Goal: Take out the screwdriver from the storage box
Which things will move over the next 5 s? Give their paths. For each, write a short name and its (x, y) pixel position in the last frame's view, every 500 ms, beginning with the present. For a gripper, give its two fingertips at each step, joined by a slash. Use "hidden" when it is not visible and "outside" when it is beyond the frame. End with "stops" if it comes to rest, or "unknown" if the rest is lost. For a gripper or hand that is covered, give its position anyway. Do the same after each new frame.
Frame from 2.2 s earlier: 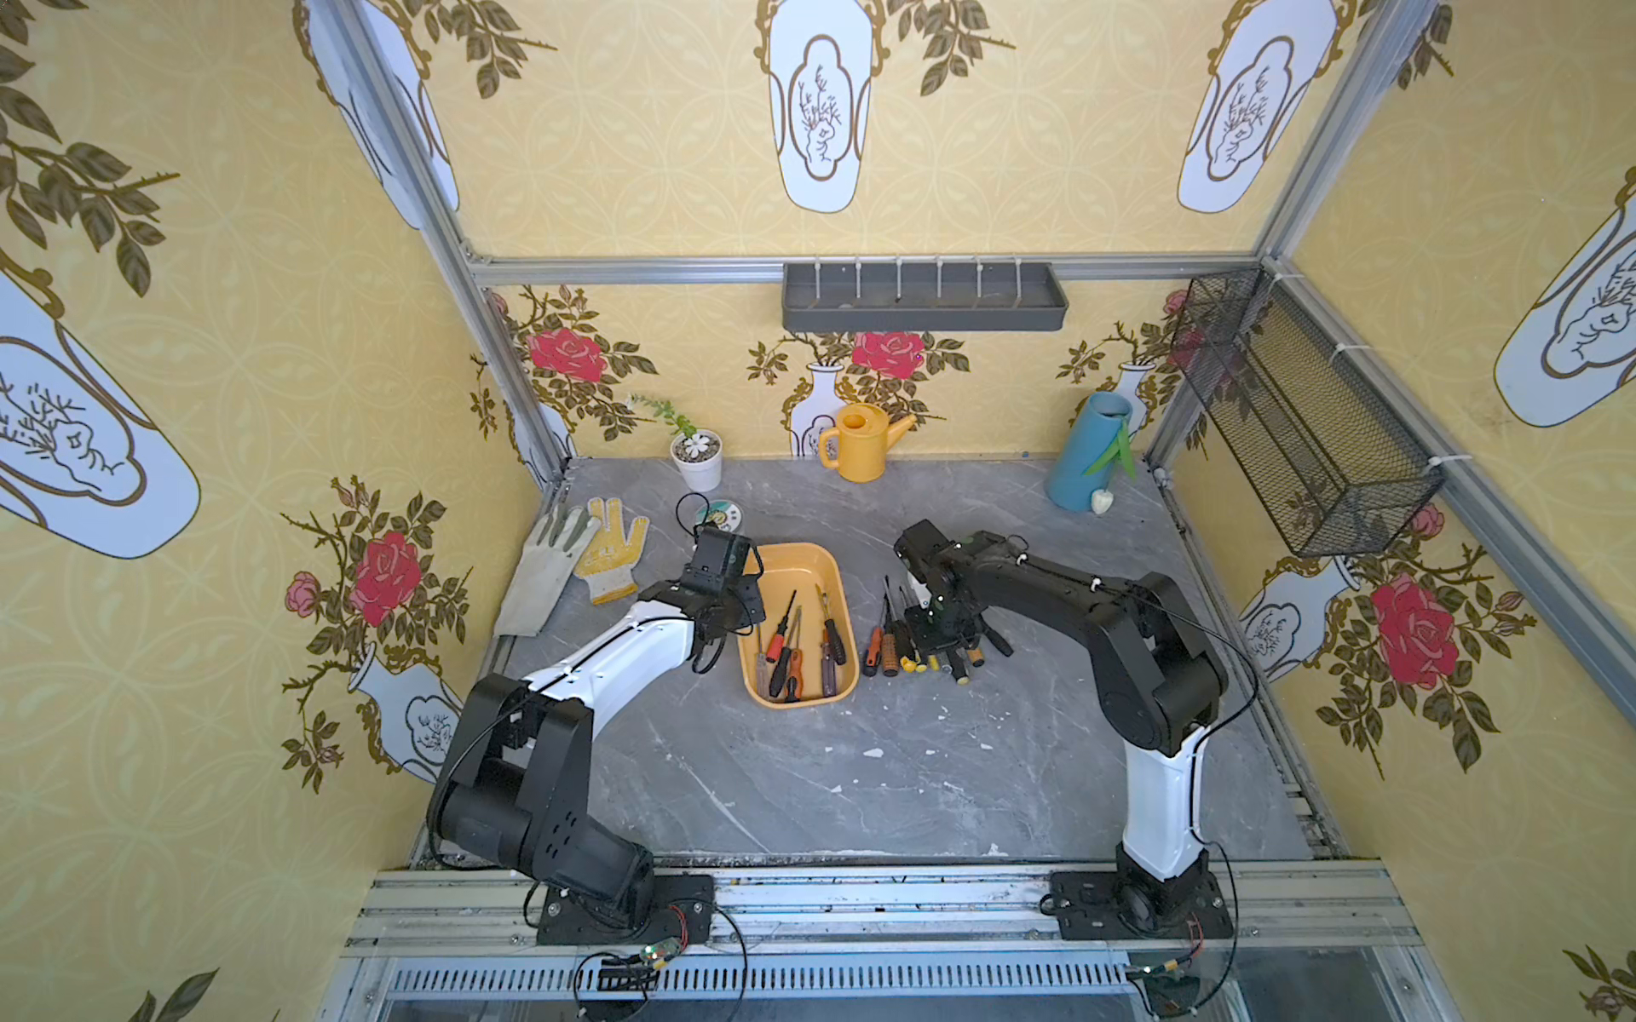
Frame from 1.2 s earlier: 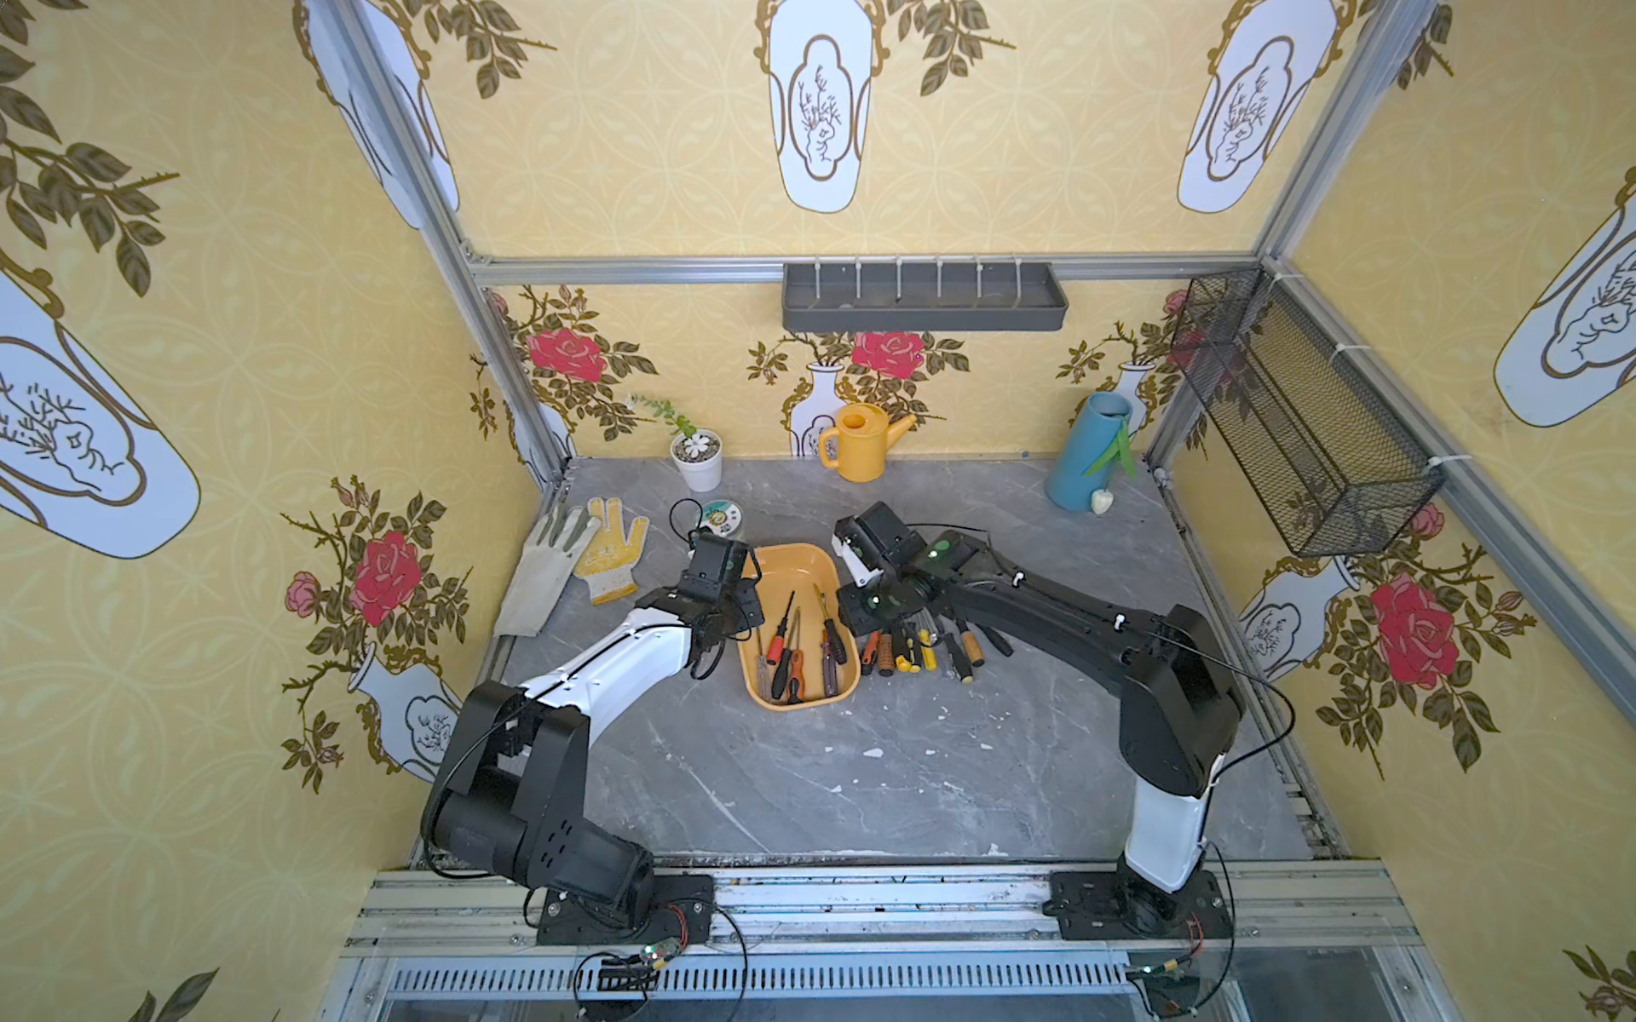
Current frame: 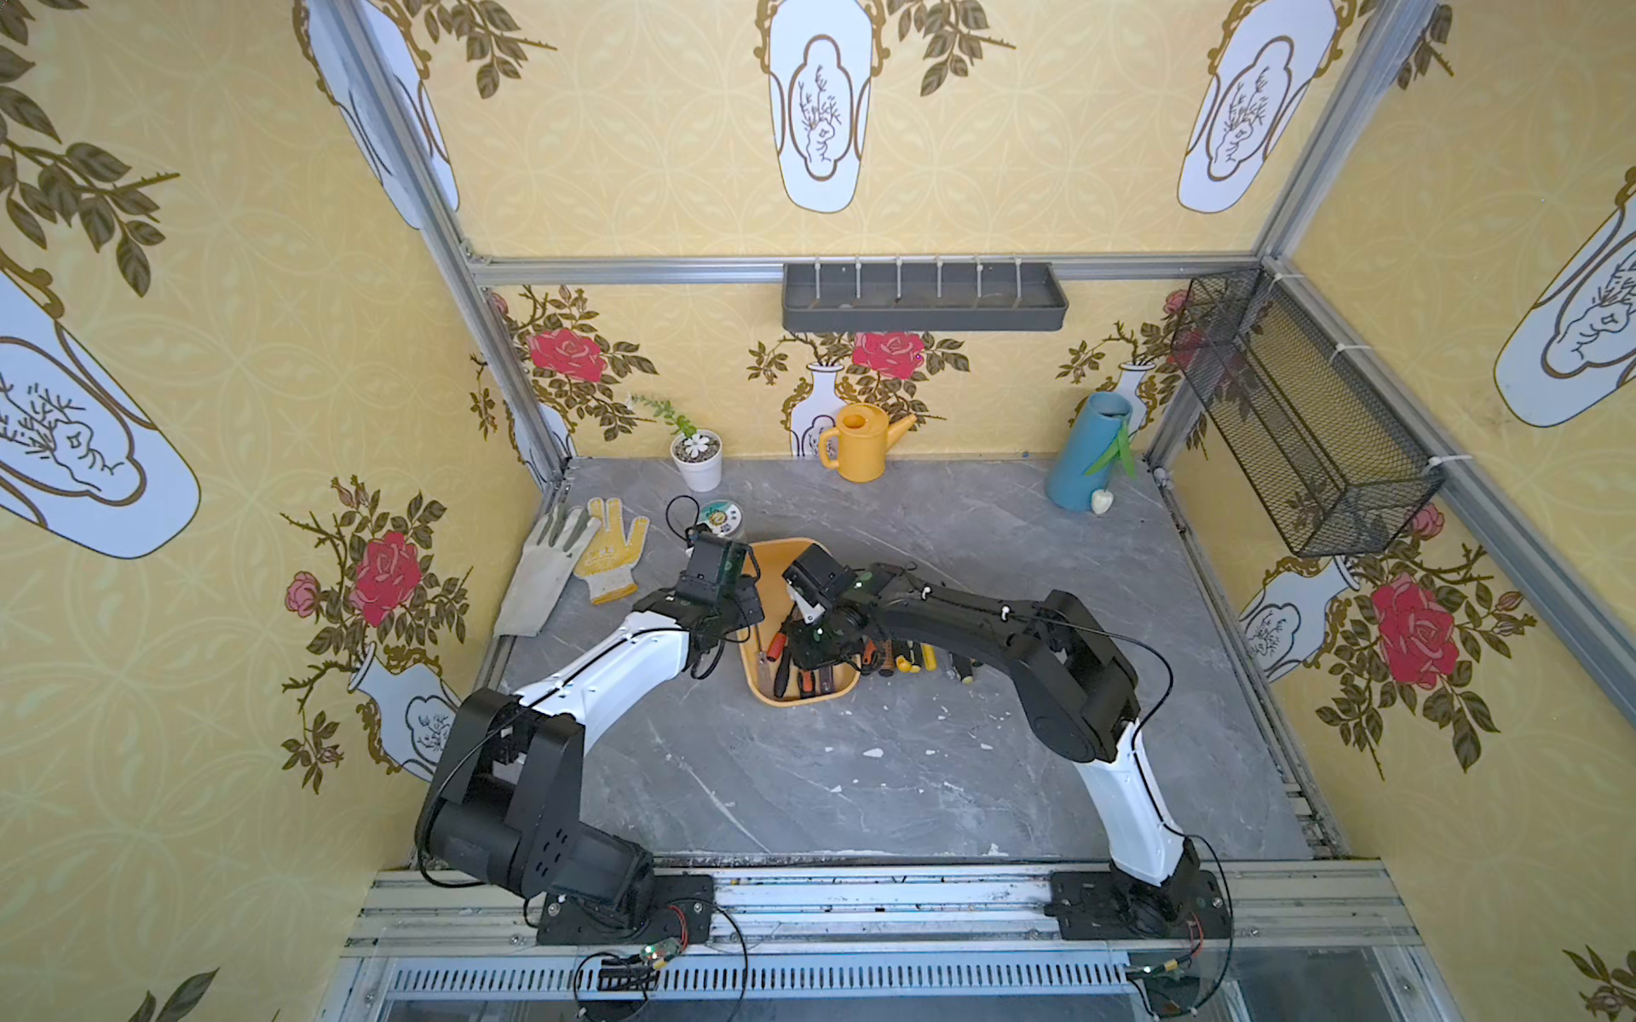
black and orange screwdriver: (785, 659) (792, 659) (796, 658) (800, 657) (846, 595) (935, 592) (962, 623) (963, 634) stops
robot's right gripper: (795, 661)/(811, 657) (797, 661)/(814, 657) (803, 660)/(813, 657) (797, 648)/(806, 645) (831, 592)/(841, 589) (933, 592)/(943, 590) (957, 627)/(967, 624) (958, 641)/(967, 637) (940, 646)/(960, 638) (937, 641)/(965, 630) (905, 615)/(938, 603)

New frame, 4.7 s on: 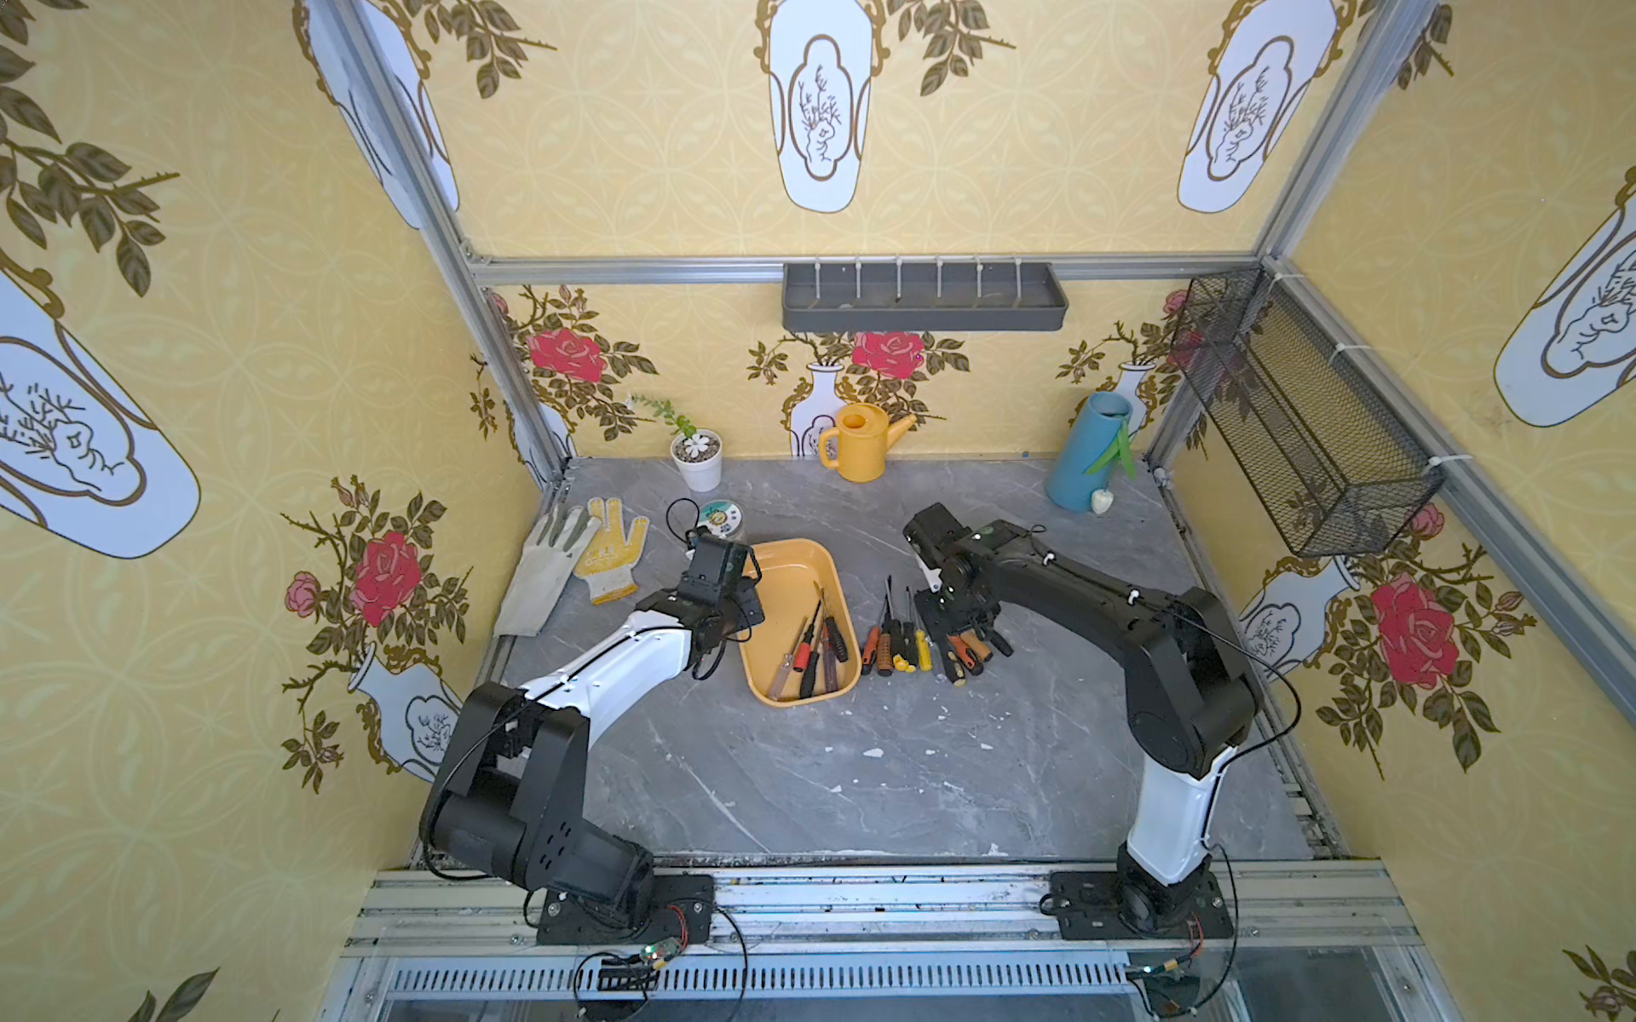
robot's right gripper: (932, 629)/(962, 618) (868, 611)/(901, 600) (808, 637)/(837, 631) (787, 645)/(811, 643) (794, 642)/(810, 641) (793, 642)/(811, 641) (785, 644)/(802, 642) (779, 649)/(794, 646) (779, 641)/(796, 636) (781, 654)/(794, 651) (785, 663)/(799, 659)

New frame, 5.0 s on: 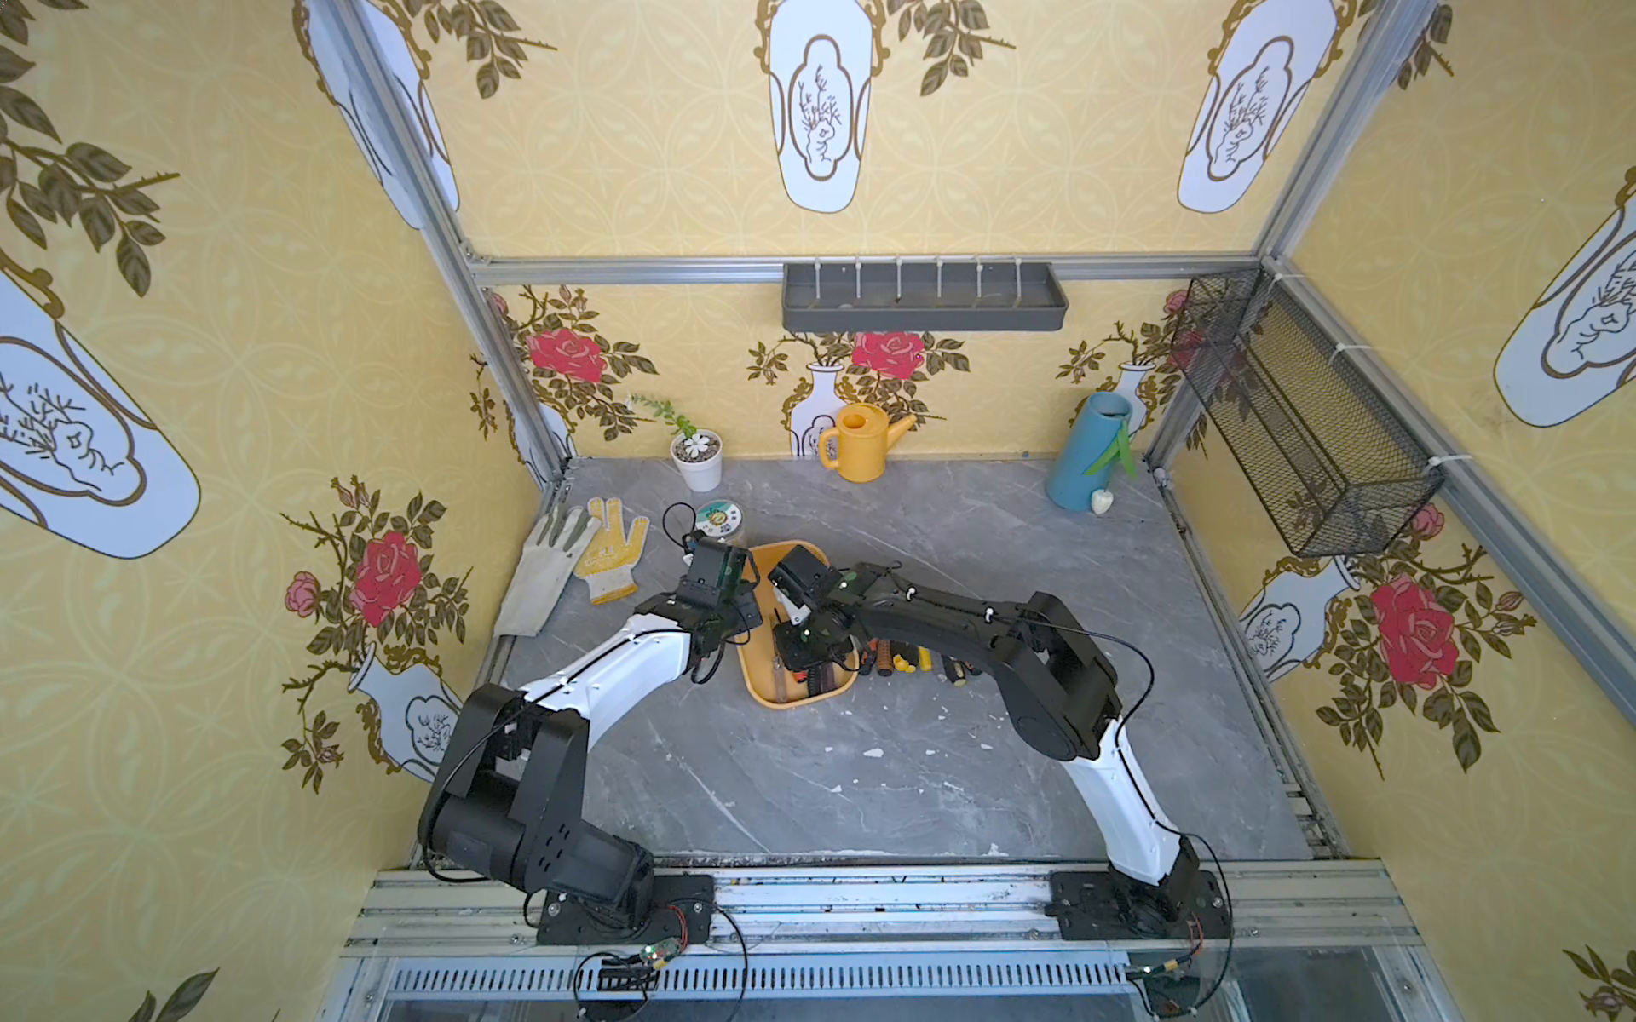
red-handled screwdriver: (790, 644) (792, 646) (803, 607) (843, 580) (853, 594) (850, 620) (854, 629) stops
robot's right gripper: (785, 663)/(799, 658) (792, 664)/(801, 661) (794, 625)/(804, 622) (841, 584)/(851, 582) (847, 608)/(857, 607) (835, 639)/(845, 638) (851, 639)/(862, 638) (842, 631)/(867, 628) (807, 615)/(831, 608) (788, 640)/(813, 628) (800, 644)/(823, 633)

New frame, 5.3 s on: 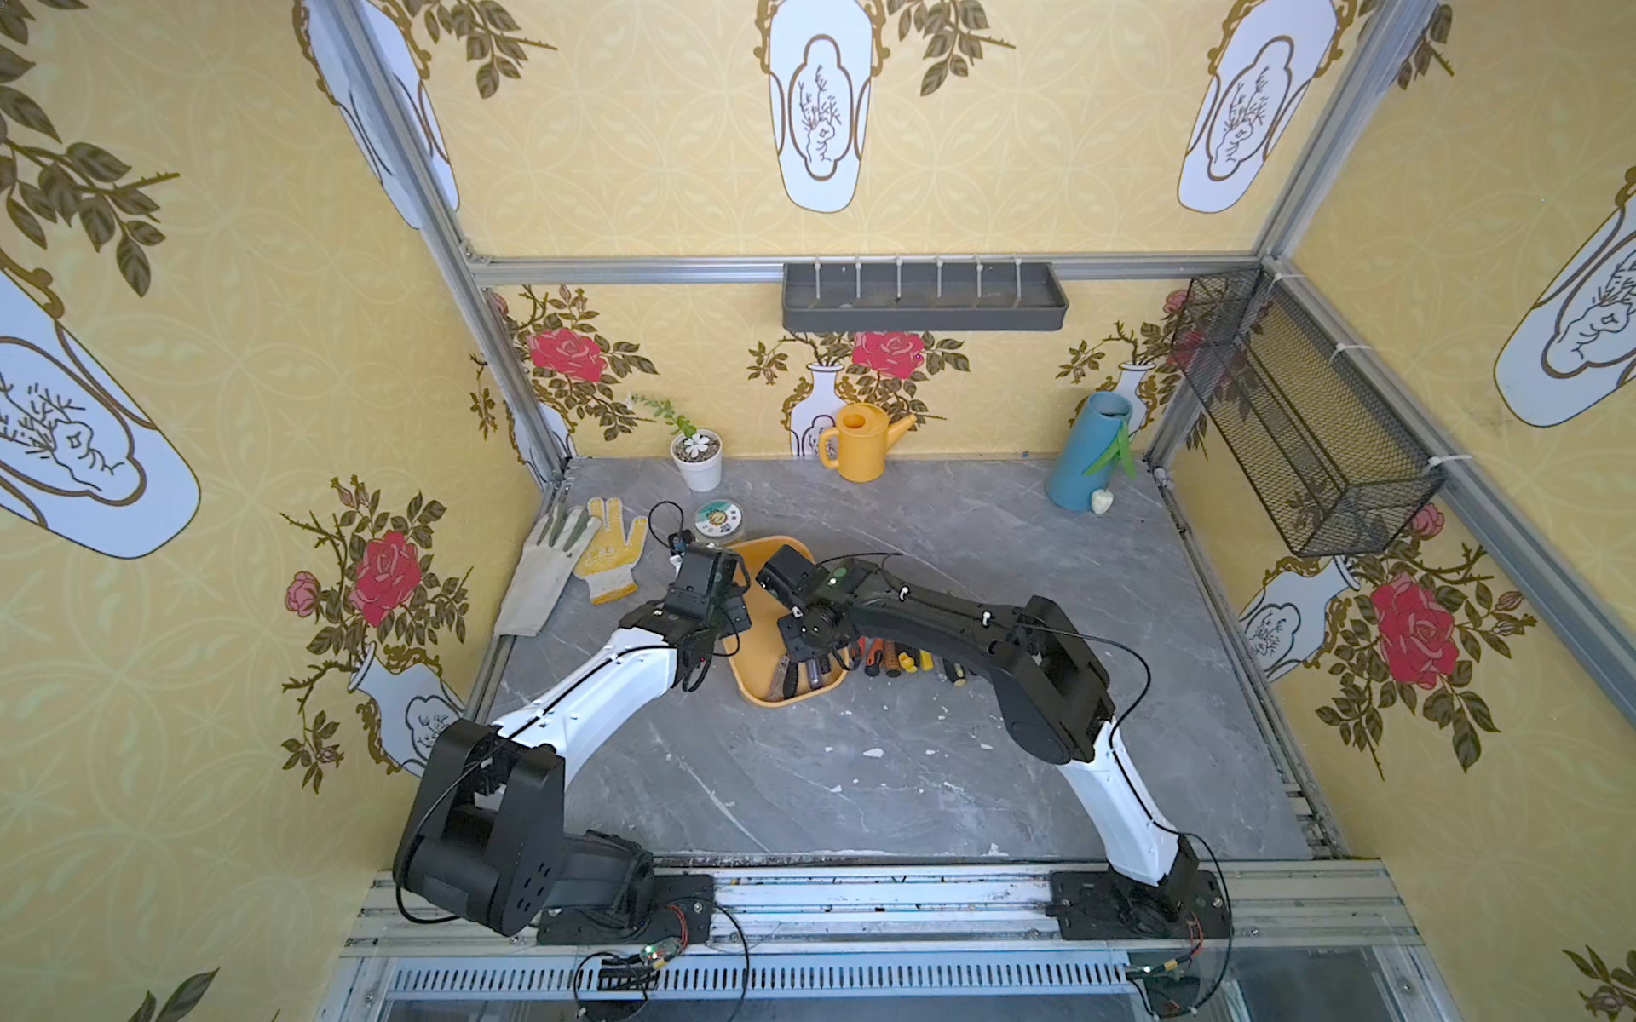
purple-handled screwdriver: (813, 652) (810, 654) (802, 657) (798, 657) (799, 656) (804, 654) (821, 621) (905, 580) (938, 605) (942, 629) (943, 636)
robot's right gripper: (805, 644)/(821, 638) (804, 643)/(818, 639) (796, 647)/(810, 641) (785, 654)/(800, 648) (788, 658)/(800, 654) (792, 647)/(804, 643) (805, 613)/(816, 609) (892, 600)/(905, 598) (930, 624)/(942, 622) (926, 631)/(941, 628) (913, 627)/(943, 623)

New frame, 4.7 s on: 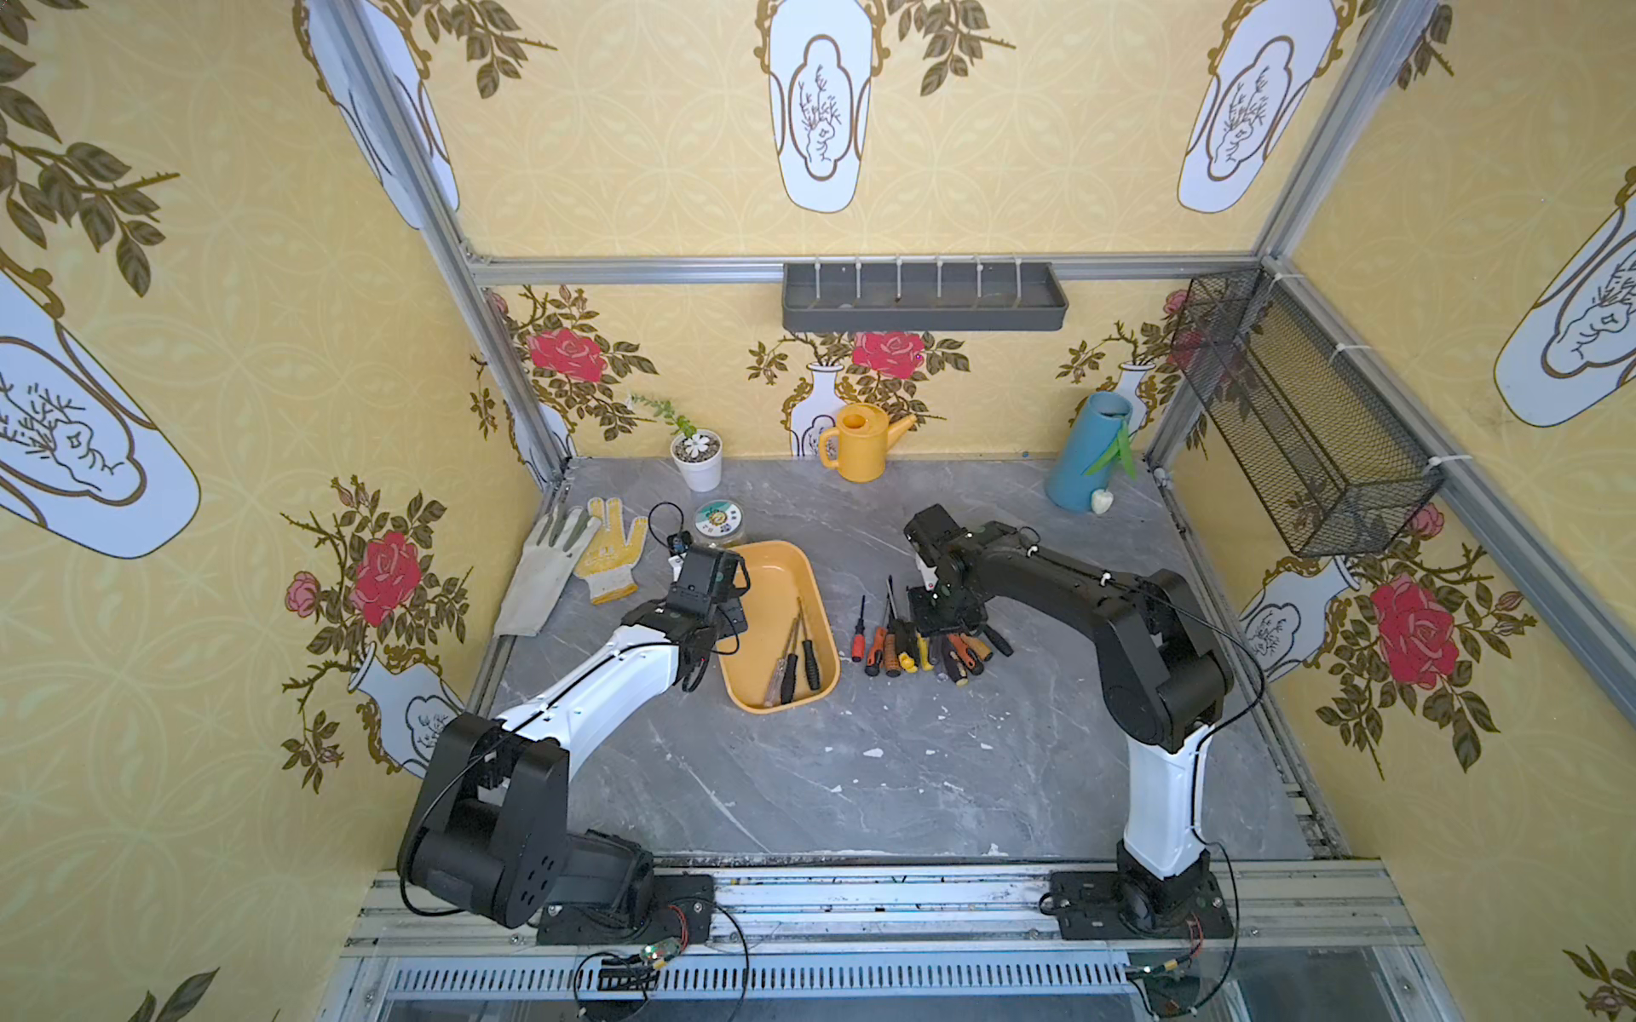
black-handled screwdriver: (792, 662) (792, 662) (792, 660) (792, 659) (791, 655) (790, 652) (784, 646) (786, 621) (847, 591) (876, 599) (895, 616)
robot's right gripper: (921, 631)/(945, 628) (897, 614)/(931, 608) (822, 619)/(849, 607) (790, 661)/(812, 652) (783, 674)/(802, 668) (785, 670)/(794, 668) (779, 662)/(787, 660) (778, 641)/(786, 638) (838, 598)/(847, 596) (899, 617)/(908, 615) (911, 635)/(920, 634)

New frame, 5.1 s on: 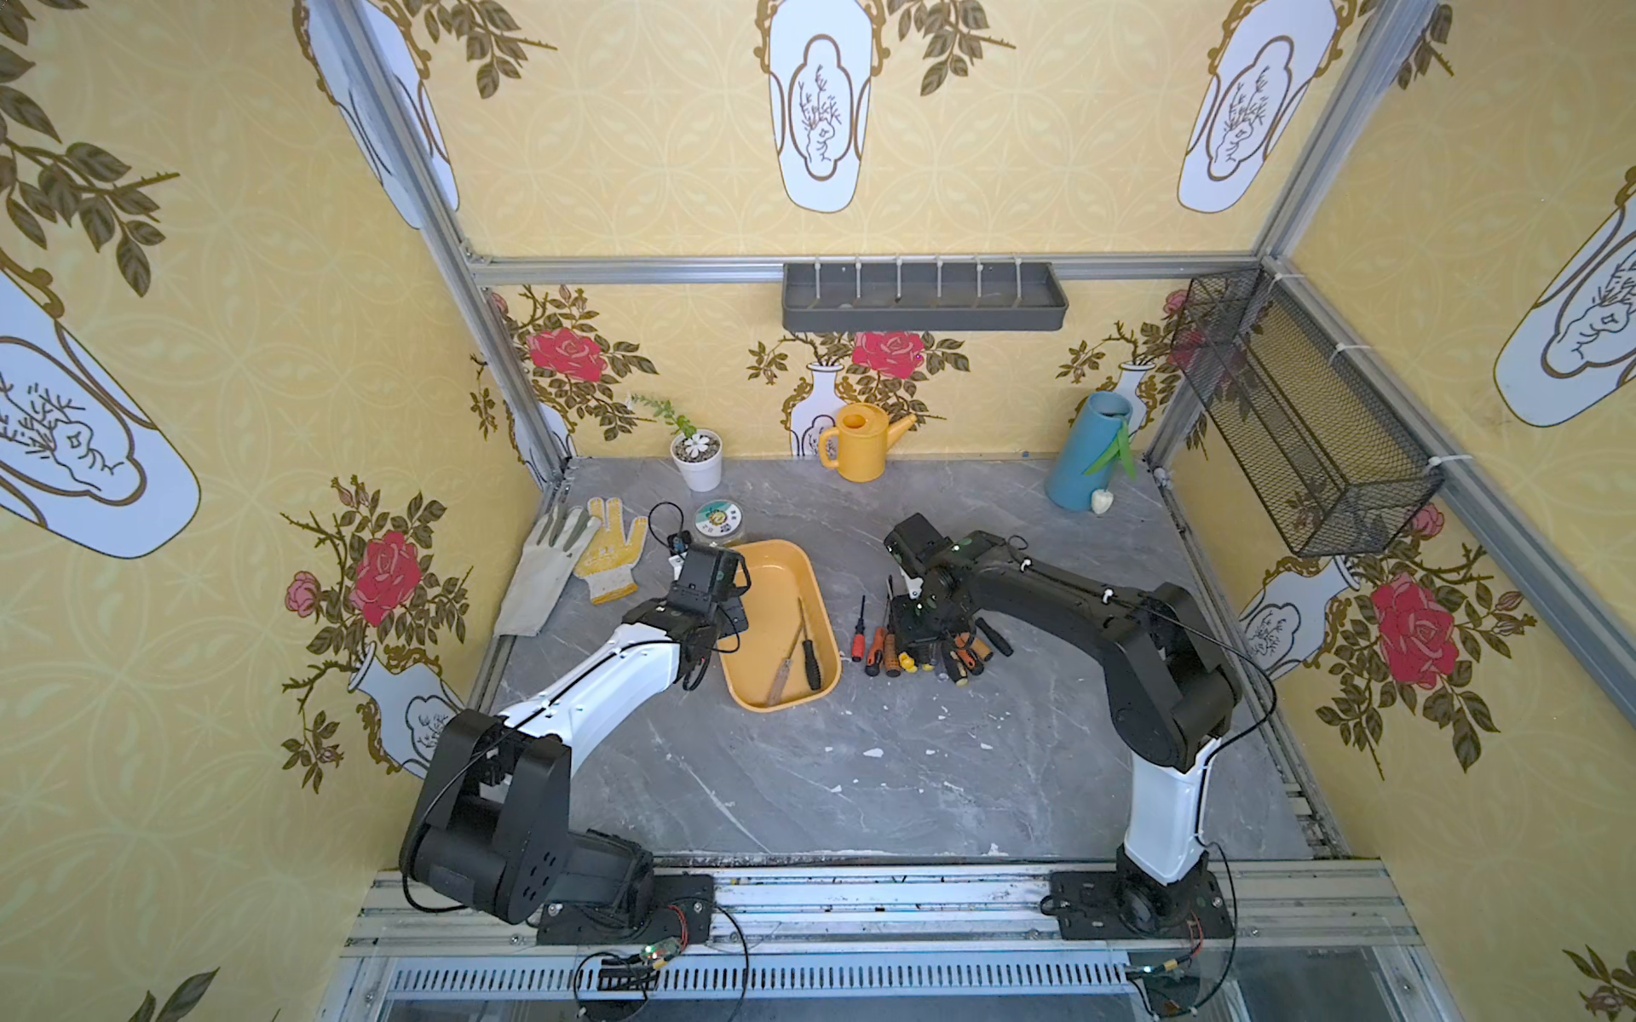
translucent-handled screwdriver: (785, 664) (785, 664) (785, 664) (785, 664) (784, 664) (781, 664) (781, 663) (791, 648) (809, 618) (849, 600) (927, 591)
robot's right gripper: (912, 637)/(922, 635) (908, 639)/(931, 635) (861, 617)/(894, 607) (795, 643)/(825, 633) (774, 667)/(805, 664) (760, 675)/(787, 675) (769, 669)/(779, 669) (759, 664)/(769, 663) (779, 634)/(789, 634) (841, 602)/(851, 601) (930, 596)/(941, 594)

